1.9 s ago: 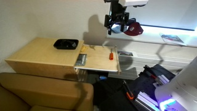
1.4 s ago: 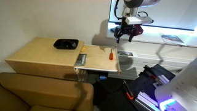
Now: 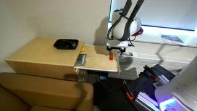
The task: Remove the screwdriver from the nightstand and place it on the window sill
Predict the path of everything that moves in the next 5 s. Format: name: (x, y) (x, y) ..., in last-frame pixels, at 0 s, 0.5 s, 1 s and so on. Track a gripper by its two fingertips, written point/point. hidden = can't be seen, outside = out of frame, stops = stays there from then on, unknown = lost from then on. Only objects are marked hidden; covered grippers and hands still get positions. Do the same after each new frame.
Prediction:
orange-handled screwdriver: (111, 55) (111, 55) (111, 56) (112, 56) (115, 56) (117, 52) (119, 43) (129, 36) (147, 31) (146, 27) (151, 28)
gripper: (120, 55)/(110, 54) (119, 56)/(109, 54) (119, 58)/(110, 55) (118, 59)/(110, 56) (118, 59)/(113, 58) (117, 59)/(114, 58) (116, 50)/(113, 49) (131, 42)/(128, 41) (150, 33)/(147, 32) (145, 29)/(143, 27) (146, 30)/(144, 28)

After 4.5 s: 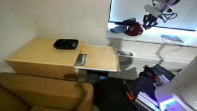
orange-handled screwdriver: (146, 27) (151, 28) (152, 29) (154, 31) (154, 33) (150, 38) (149, 40) (149, 40) (149, 40) (148, 33) (147, 30)
gripper: (146, 30)/(143, 28) (146, 30)/(144, 28) (146, 32)/(144, 30) (148, 32)/(147, 30) (147, 36)/(146, 34) (142, 41)/(141, 39) (141, 45)/(139, 43) (141, 44)/(140, 42) (141, 43)/(141, 40) (141, 31)/(141, 28) (140, 31)/(141, 29)

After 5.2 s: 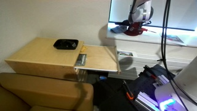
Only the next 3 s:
orange-handled screwdriver: (146, 30) (145, 32) (144, 34) (142, 36) (141, 37) stops
gripper: (140, 30)/(140, 28) (139, 31)/(139, 29) (138, 33)/(138, 31) (135, 38)/(134, 36) (135, 38)/(135, 36) (136, 39)/(136, 34) (134, 41)/(133, 37)

